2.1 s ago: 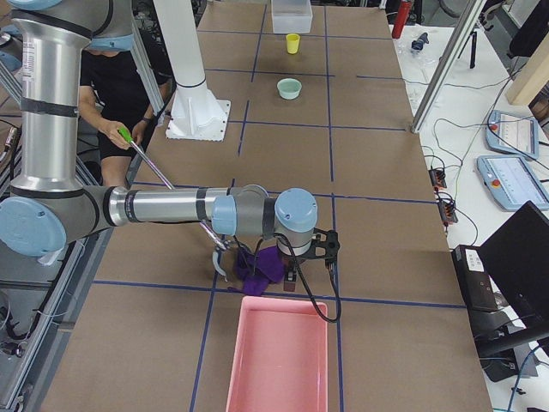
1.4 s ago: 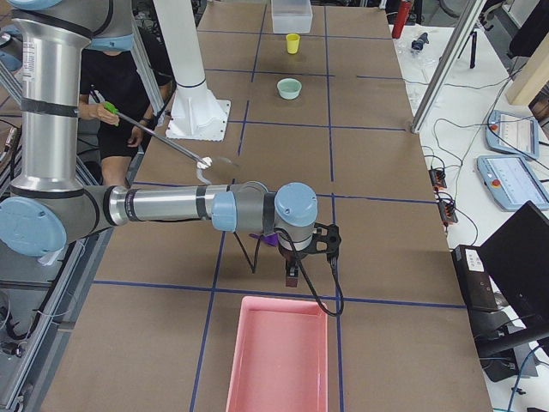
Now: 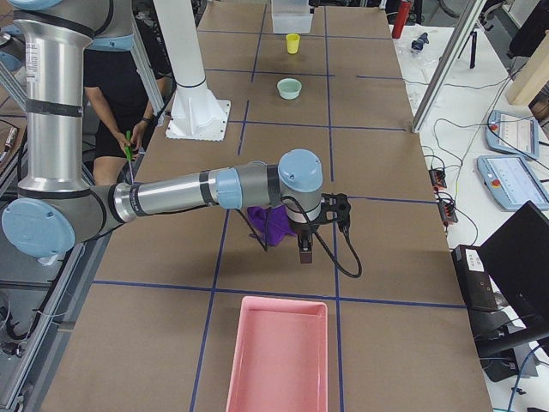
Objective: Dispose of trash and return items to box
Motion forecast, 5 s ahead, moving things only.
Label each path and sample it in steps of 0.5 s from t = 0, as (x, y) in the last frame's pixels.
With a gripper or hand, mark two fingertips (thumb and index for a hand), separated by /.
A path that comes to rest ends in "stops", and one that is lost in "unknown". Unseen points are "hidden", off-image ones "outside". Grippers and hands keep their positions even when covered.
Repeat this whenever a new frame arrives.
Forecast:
yellow cup: (293, 43) (293, 43) (293, 43) (293, 43) (293, 42) (293, 38) (293, 33) (294, 29) (299, 26) hidden hidden
robot's left gripper: (315, 11)/(311, 17) (306, 24)/(302, 30) (302, 24)/(299, 31) (298, 29)/(295, 36) (295, 35)/(292, 42) (295, 39)/(292, 43) (294, 40)/(294, 40) (295, 26)/(295, 26) (301, 24)/(301, 24) (317, 6)/(316, 7) outside
robot's right gripper: (305, 229)/(307, 259) (303, 230)/(305, 260) (303, 230)/(304, 260) (303, 228)/(305, 258) (304, 227)/(305, 257) (305, 226)/(305, 256) (306, 222)/(306, 251) (303, 205)/(303, 232) (299, 187)/(297, 210) (284, 187)/(279, 209) (270, 192)/(266, 211)

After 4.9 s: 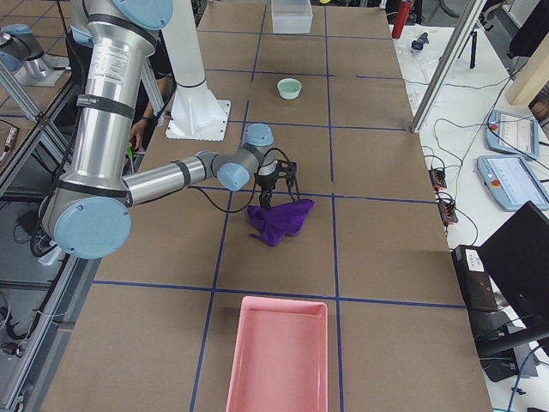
purple cloth: (279, 221) (279, 221) (279, 221) (279, 221) (276, 215) (271, 205) (273, 199) (280, 195) (286, 194) (289, 199) (293, 204)
robot's left gripper: outside outside outside outside outside outside outside (293, 2)/(293, 2) (289, 11)/(289, 11) (288, 15)/(288, 15) (292, 12)/(289, 16)
robot's right gripper: (272, 191)/(268, 210) (264, 198)/(261, 216) (263, 206)/(259, 222) (261, 216)/(260, 219) (262, 213)/(262, 213) (270, 191)/(270, 191) (277, 168)/(277, 169) (286, 157)/(286, 158) (292, 163)/(292, 163) (299, 171)/(299, 171) (300, 177)/(300, 177)

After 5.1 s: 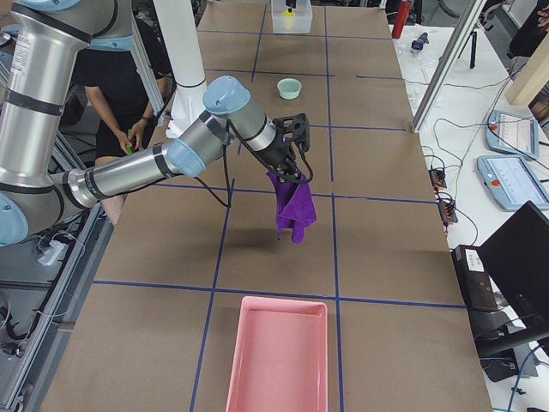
purple cloth: (293, 205) (290, 228) (287, 253) (281, 299) (276, 345) (272, 377) stops
pale green bowl: (289, 88) (289, 88) (289, 88) (289, 88) (289, 88) (289, 88) (289, 88) (289, 88) (289, 88) (289, 88) (296, 77)
hand on the right: (129, 138)/(136, 149) (129, 138)/(136, 149) (129, 138)/(136, 149) (129, 138)/(136, 150) (129, 138)/(136, 150) (130, 138)/(136, 150) outside outside (163, 91)/(166, 97) stops
robot's left gripper: (293, 12)/(289, 15) (301, 1)/(295, 8) outside outside (315, 7)/(315, 14) (313, 21)/(313, 27) (304, 42)/(306, 47) (294, 66)/(298, 73) (288, 78)/(292, 87) (287, 83)/(290, 90) (288, 87)/(288, 88)
robot's right gripper: (300, 177)/(300, 178) (297, 192)/(297, 192) (295, 234)/(295, 235) (304, 308)/(304, 309) (287, 360)/(288, 361) (283, 342)/(287, 362) (300, 289)/(305, 324) (305, 267)/(310, 299) (307, 257)/(312, 289) (306, 252)/(312, 284) (304, 253)/(310, 284)

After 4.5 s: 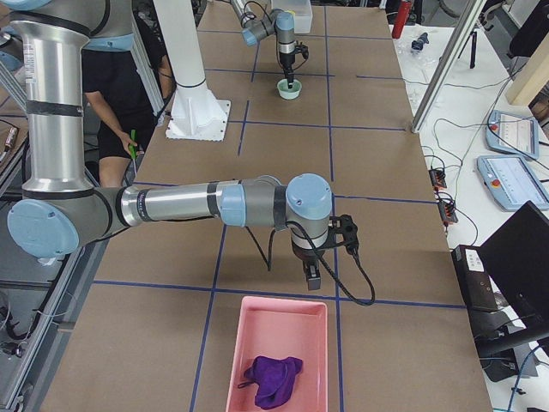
pale green bowl: (289, 88) (296, 76) (304, 65) (312, 50) (324, 26) (331, 5) hidden hidden (292, 9) stops
hand on the right: (162, 89)/(166, 98) (162, 89)/(165, 98) (162, 89)/(165, 97) (161, 89)/(165, 96) (162, 88)/(166, 95) outside outside (163, 88)/(166, 94) (147, 102)/(151, 107) (133, 116)/(138, 122) (132, 124)/(137, 131)
robot's left gripper: (287, 83)/(290, 90) (288, 87)/(288, 88) (291, 71)/(291, 72) (311, 45)/(311, 45) (323, 22)/(323, 23) outside outside outside outside outside outside
robot's right gripper: (306, 252)/(312, 284) (304, 253)/(310, 284) (303, 252)/(308, 283) (297, 254)/(303, 284) (303, 253)/(307, 284) (312, 250)/(316, 280) (313, 248)/(316, 279) (314, 246)/(317, 277) (314, 245)/(318, 276) (314, 245)/(318, 275) (315, 241)/(320, 272)

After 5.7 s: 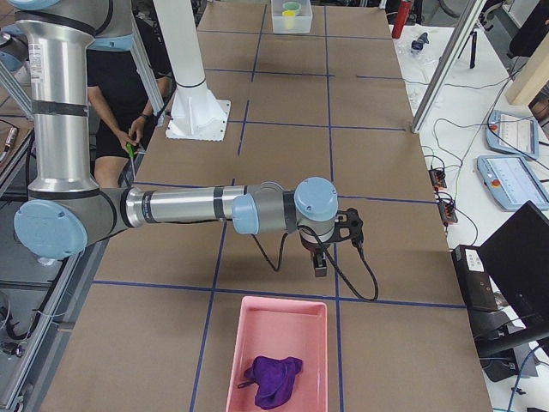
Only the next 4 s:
robot's left gripper: outside outside outside/(307, 4) stops
robot's right gripper: (314, 239)/(319, 270) (310, 243)/(314, 273) (308, 244)/(312, 275) (308, 245)/(312, 276) (308, 244)/(312, 275) (306, 246)/(309, 277) stops

